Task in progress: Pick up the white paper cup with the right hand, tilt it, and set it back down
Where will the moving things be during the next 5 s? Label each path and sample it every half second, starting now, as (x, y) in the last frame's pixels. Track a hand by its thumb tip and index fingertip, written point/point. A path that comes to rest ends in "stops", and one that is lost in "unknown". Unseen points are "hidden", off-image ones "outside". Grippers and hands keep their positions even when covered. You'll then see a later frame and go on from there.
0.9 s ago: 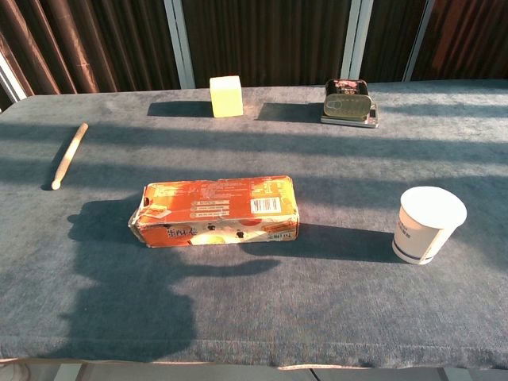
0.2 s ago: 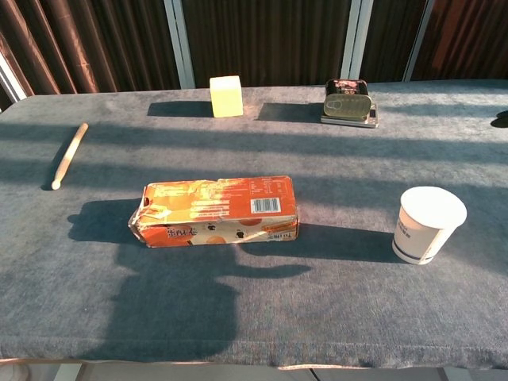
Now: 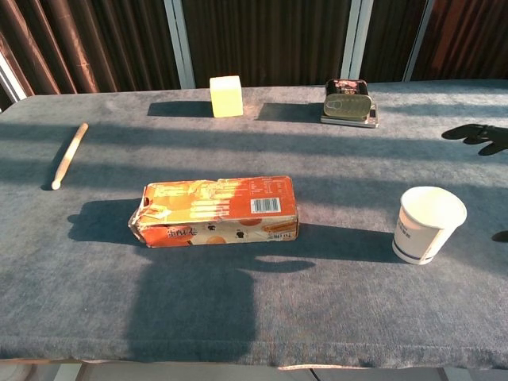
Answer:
white paper cup: (425, 225) (425, 225) (431, 206) (455, 197) (451, 193) (422, 194) (424, 197) (429, 178) (437, 167) (440, 176) (437, 189)
right robot hand: (493, 237)/(443, 136) (434, 246)/(395, 187) (430, 227)/(407, 178) (460, 228)/(428, 184) (472, 231)/(422, 176) (463, 227)/(402, 156) (454, 219)/(411, 166) (448, 193)/(420, 153) (450, 178)/(419, 157) (446, 183)/(407, 180) (447, 191)/(392, 175)

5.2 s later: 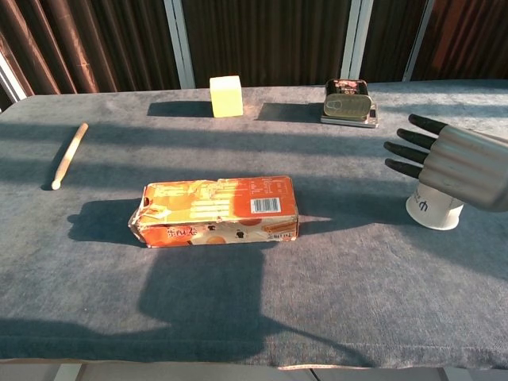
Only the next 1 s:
right robot hand: (456, 193)/(386, 162) (495, 193)/(424, 109) outside

